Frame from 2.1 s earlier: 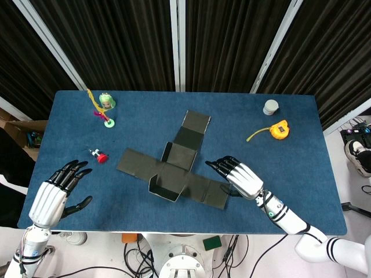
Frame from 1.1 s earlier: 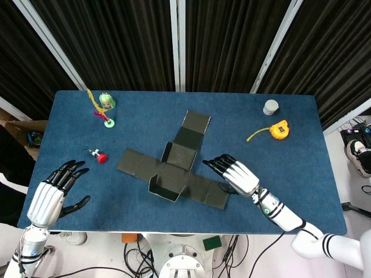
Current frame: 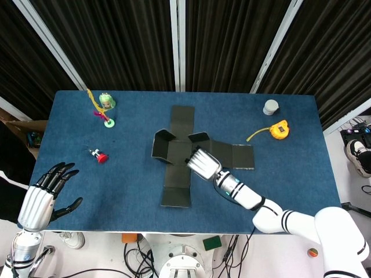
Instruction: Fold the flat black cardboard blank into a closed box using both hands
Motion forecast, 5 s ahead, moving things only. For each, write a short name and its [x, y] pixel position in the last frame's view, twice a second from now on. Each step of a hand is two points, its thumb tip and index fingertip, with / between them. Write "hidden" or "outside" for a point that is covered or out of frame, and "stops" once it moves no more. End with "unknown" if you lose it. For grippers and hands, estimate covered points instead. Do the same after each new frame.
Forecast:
black cardboard box: [192, 154] [199, 156] [199, 156] [199, 156] [199, 156] [198, 157] [193, 162] [192, 161] [191, 161] [190, 163] [187, 166]
left robot hand: [82, 199]/[78, 171] [84, 199]/[82, 171] [88, 198]/[90, 171] [93, 198]/[99, 171] [95, 197]/[102, 170] [102, 193]/[109, 164] [129, 176]/[137, 142] [154, 177]/[161, 142] [168, 178]/[172, 143] [170, 178]/[174, 144] [174, 183]/[176, 150]
right robot hand: [195, 172]/[186, 160] [208, 173]/[196, 158] [241, 173]/[231, 138] [238, 170]/[232, 138] [232, 167]/[226, 137] [228, 166]/[221, 139] [221, 168]/[212, 140] [219, 165]/[208, 137] [211, 161]/[199, 135] [204, 163]/[190, 139] [197, 166]/[181, 144]

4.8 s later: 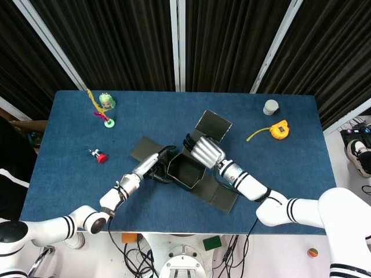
black cardboard box: [188, 165] [186, 166] [184, 165] [182, 165] [176, 161] [161, 148] [155, 141] [160, 146] [162, 151] [164, 153] [169, 160]
left robot hand: [172, 181]/[176, 147] [176, 186]/[176, 153] [175, 186]/[173, 157] [173, 187]/[170, 158] [166, 184]/[161, 156] [150, 172]/[141, 148] [142, 164]/[131, 143] [152, 173]/[144, 148] [157, 180]/[150, 152] [159, 184]/[153, 154] [159, 189]/[158, 157]
right robot hand: [199, 165]/[184, 142] [193, 166]/[177, 145] [192, 166]/[174, 146] [200, 166]/[180, 144] [214, 166]/[194, 140] [231, 167]/[219, 137] [236, 173]/[236, 145] [203, 175]/[197, 152] [193, 173]/[178, 148] [186, 176]/[173, 161] [185, 181]/[176, 171]

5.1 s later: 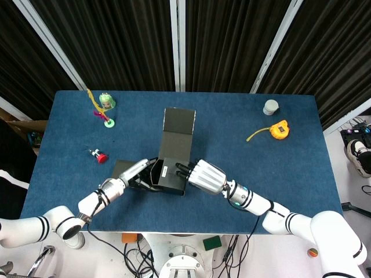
black cardboard box: [170, 162] [174, 166] [174, 166] [175, 166] [176, 167] [176, 166] stops
left robot hand: [159, 190]/[159, 158] [164, 193]/[166, 163] [165, 193]/[166, 162] [165, 193]/[166, 162] [163, 193]/[167, 163] [163, 192]/[168, 162] [165, 192]/[168, 162] [167, 192]/[167, 162] [170, 191]/[168, 162] stops
right robot hand: [185, 182]/[177, 173] [187, 185]/[177, 177] [186, 186]/[176, 178] [186, 189]/[176, 181] [186, 191]/[177, 184] [187, 193]/[178, 187] [188, 192]/[178, 186] [191, 191]/[183, 183] stops

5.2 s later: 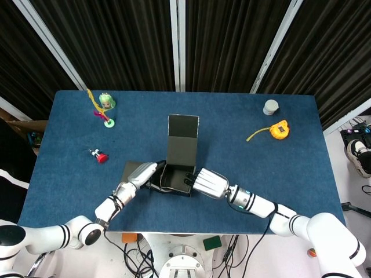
black cardboard box: [176, 163] [178, 163] [179, 162] [179, 162] [174, 162] [169, 154] [174, 137] [181, 135] [186, 149] [181, 153] [180, 156]
left robot hand: [171, 191]/[166, 162] [169, 193]/[169, 159] [161, 188]/[160, 151] [151, 183]/[150, 145] [146, 181]/[143, 143] [142, 182]/[140, 145] [141, 193]/[142, 166] [144, 194]/[150, 178] [151, 175]/[161, 158] [164, 183]/[177, 169] [168, 186]/[181, 175]
right robot hand: [192, 191]/[184, 181] [205, 185]/[186, 170] [221, 191]/[211, 162] [209, 196]/[212, 161] [186, 196]/[196, 161] [178, 186]/[190, 153] [181, 169]/[196, 141] [190, 169]/[205, 140] [192, 184]/[204, 153] [188, 189]/[197, 157] [190, 191]/[196, 158]

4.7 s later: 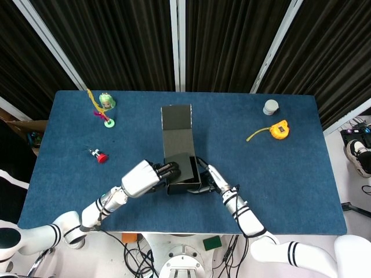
black cardboard box: [180, 154] [179, 157] [181, 158] [185, 160] [185, 161] [185, 160] [187, 150] [191, 142] [195, 142] stops
left robot hand: [166, 184]/[180, 172] [170, 188]/[182, 178] [170, 191]/[182, 183] [173, 191]/[180, 185] [174, 192]/[180, 186] [173, 191]/[179, 186] [169, 186]/[178, 180] [154, 184]/[170, 165] [148, 187]/[157, 149] [156, 180]/[157, 142] [172, 179]/[174, 145]
right robot hand: [188, 190]/[196, 158] [191, 191]/[195, 159] [195, 194]/[198, 161] [198, 196]/[200, 163] [199, 197]/[201, 164] [198, 197]/[201, 163] [198, 188]/[203, 154] [198, 177]/[206, 144] [200, 182]/[209, 148] [218, 182]/[226, 145] [231, 176]/[239, 133]

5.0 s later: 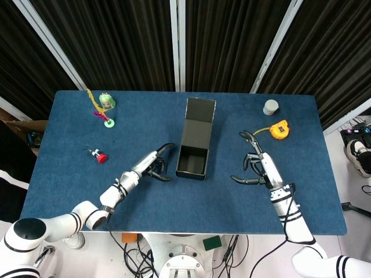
black cardboard box: [195, 142] [199, 143] [199, 142] [194, 145] [189, 163] [183, 172] [176, 170] [175, 170] [176, 170] [176, 166] [177, 166]
left robot hand: [172, 179]/[174, 145] [182, 178]/[182, 145] [185, 177]/[184, 145] [180, 182]/[178, 149] [173, 187]/[175, 154] [168, 183]/[171, 151] [163, 180]/[170, 145] [161, 182]/[163, 145] [141, 184]/[152, 148] [132, 176]/[140, 139] [124, 172]/[131, 134]
right robot hand: [231, 176]/[239, 133] [232, 177]/[240, 136] [234, 175]/[241, 139] [222, 163]/[229, 136] [189, 157]/[193, 133] [179, 172]/[176, 139] [179, 180]/[174, 144] [180, 178]/[176, 144] [180, 180]/[176, 149] [185, 178]/[177, 157] [186, 176]/[177, 161]

